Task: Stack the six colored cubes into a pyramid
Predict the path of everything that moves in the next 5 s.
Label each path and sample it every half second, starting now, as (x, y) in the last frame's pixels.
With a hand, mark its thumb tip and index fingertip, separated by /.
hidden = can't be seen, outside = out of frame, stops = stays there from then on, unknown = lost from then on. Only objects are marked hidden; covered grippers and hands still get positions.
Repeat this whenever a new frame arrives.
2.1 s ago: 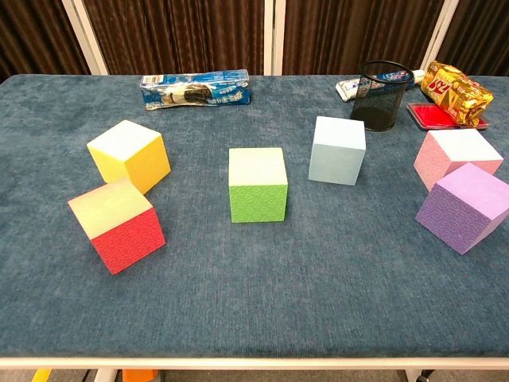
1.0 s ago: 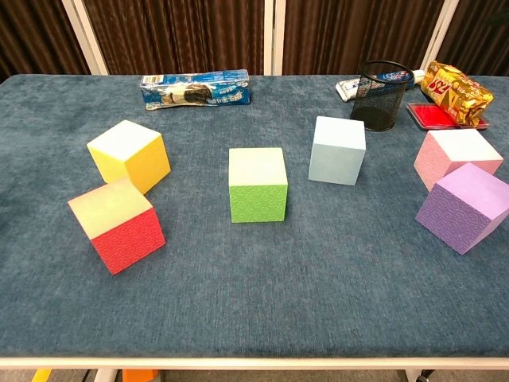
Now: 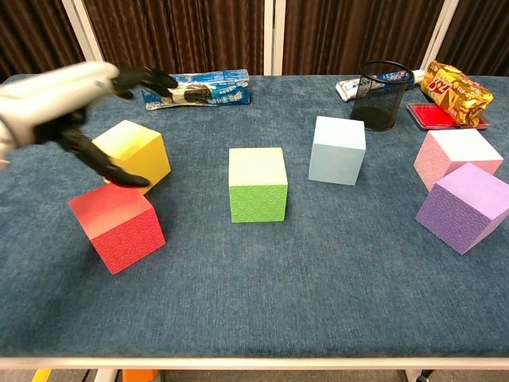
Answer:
green cube: (258, 185) (258, 185) (261, 183) (248, 166) (234, 157) stops
left robot hand: (149, 183)/(177, 84) (226, 205)/(241, 121) (248, 194)/(256, 111) (235, 175)/(245, 96) (220, 164)/(237, 89) (216, 168)/(238, 94) (199, 163)/(221, 86) (88, 129)/(110, 31) outside outside outside
right robot hand: outside outside outside outside outside outside outside outside (433, 138)/(403, 55) (354, 152)/(331, 76) (328, 154)/(310, 78)

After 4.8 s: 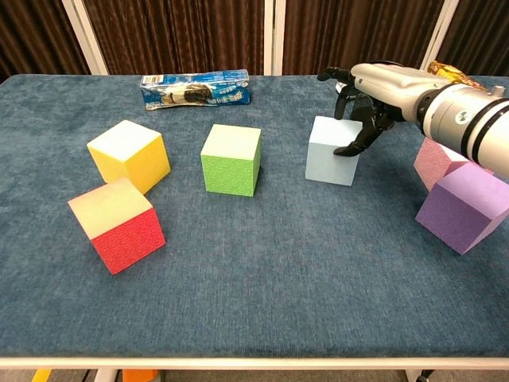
light blue cube: (334, 151) (314, 156) (294, 159) (281, 162) (280, 165) stops
right robot hand: (334, 152)/(318, 78) (315, 158)/(295, 79) (295, 163)/(273, 81) (280, 165)/(261, 84) (280, 169)/(259, 88) (277, 170)/(256, 89) (279, 176)/(254, 92) (306, 146)/(283, 66) (403, 41)/(398, 0) outside outside

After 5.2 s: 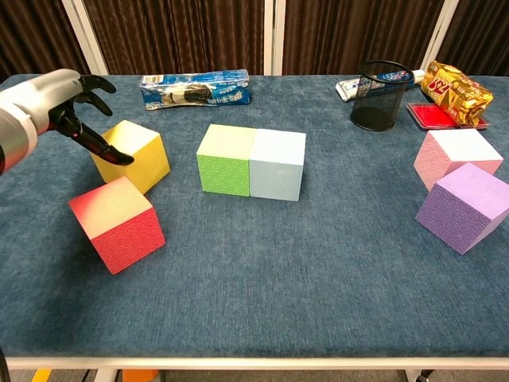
yellow cube: (130, 158) (128, 156) (133, 137) (138, 136) (142, 149) (144, 147) (150, 152) (150, 152) (150, 152) (157, 150) (171, 149)
left robot hand: (133, 160)/(115, 91) (130, 162)/(111, 95) (124, 145)/(128, 67) (119, 146)/(150, 64) (118, 158)/(169, 83) (119, 153)/(175, 84) (115, 154)/(166, 87) (127, 151)/(163, 80) (138, 158)/(168, 89) (145, 154)/(174, 88) (160, 153)/(189, 89)

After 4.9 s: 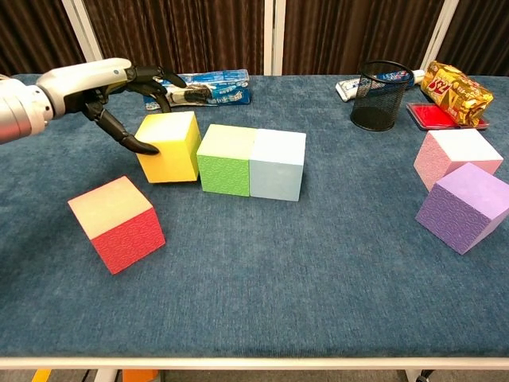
yellow cube: (169, 147) (176, 153) stops
pink cube: (457, 161) (457, 161) (457, 161) (457, 161) (457, 161) (457, 161) (457, 161) (457, 161) (450, 143) (399, 92) (308, 79)
left robot hand: (158, 151)/(185, 86) (166, 159)/(201, 97) (170, 163)/(204, 101) (165, 163)/(201, 101) (157, 158)/(196, 96) outside outside outside outside outside outside
right robot hand: outside outside outside outside outside outside outside (478, 166)/(430, 95) (472, 146)/(427, 71) (420, 94)/(387, 12) (320, 78)/(298, 7)

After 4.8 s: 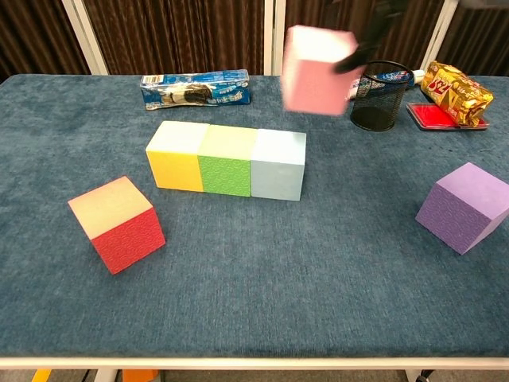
pink cube: (321, 70) (284, 96) (259, 116) (263, 118) (261, 116) (259, 116) (259, 120) stops
left robot hand: outside outside outside outside outside outside outside outside outside (6, 158)/(1, 124) (52, 198)/(49, 131)
right robot hand: (334, 69)/(314, 0) (291, 96)/(266, 20) (261, 116)/(233, 35) (265, 119)/(238, 39) (263, 117)/(240, 39) (262, 118)/(240, 39) (261, 121)/(239, 42) (263, 124)/(240, 45) (297, 72)/(280, 18) outside outside

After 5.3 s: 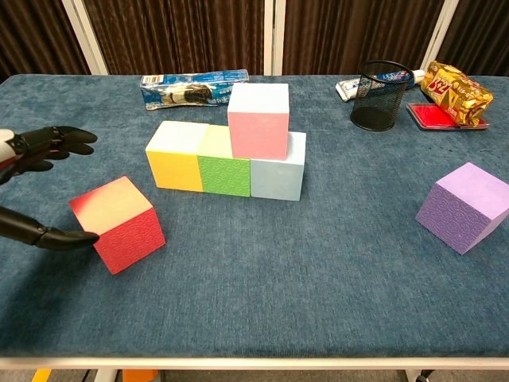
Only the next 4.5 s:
red cube: (118, 224) (116, 219) (105, 190) (19, 115) (22, 79) (74, 86) (126, 95) (149, 99) (163, 111) (170, 110)
left robot hand: (98, 237)/(96, 138) (110, 241)/(99, 146) (97, 207)/(76, 117) outside outside (40, 92)/(95, 4) (95, 100)/(149, 20) (120, 105)/(168, 25) (136, 119)/(185, 40) (144, 116)/(194, 40)

